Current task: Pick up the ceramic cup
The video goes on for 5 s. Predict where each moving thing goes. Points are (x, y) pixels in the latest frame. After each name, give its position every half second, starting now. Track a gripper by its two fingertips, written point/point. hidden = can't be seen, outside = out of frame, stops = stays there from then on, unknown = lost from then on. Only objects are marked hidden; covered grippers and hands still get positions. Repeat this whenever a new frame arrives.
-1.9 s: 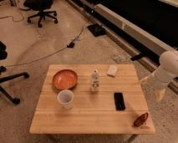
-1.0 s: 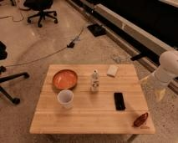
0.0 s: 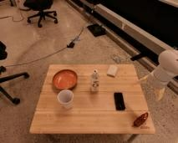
robot's right gripper: (153, 98)/(135, 83) (152, 97)/(134, 82) (151, 96)/(133, 81) (149, 94)/(130, 80) (146, 93)/(127, 79) (142, 90)/(122, 78) (136, 89)/(116, 79) (129, 89)/(108, 80) (119, 91)/(97, 84) (113, 90)/(90, 85) (108, 87)/(86, 83)

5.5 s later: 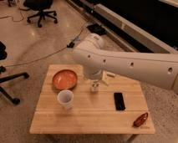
robot's right gripper: (105, 84)/(83, 82) (100, 83)/(78, 82) (93, 83)/(72, 84) (87, 84)/(66, 86) (84, 85)/(63, 88) (82, 85)/(62, 89) (81, 86)/(62, 90) (80, 87)/(60, 90) (79, 87)/(59, 91) (78, 88)/(59, 91) (77, 88)/(58, 92)

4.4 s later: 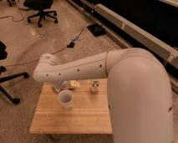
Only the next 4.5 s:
robot's right gripper: (78, 87)/(59, 91) (77, 88)/(58, 92) (76, 88)/(58, 92) (76, 89)/(58, 93) (77, 89)/(58, 92) (81, 88)/(61, 92) (83, 92)/(64, 95) (82, 95)/(63, 98) (77, 98)/(67, 100) (71, 99)/(70, 99)

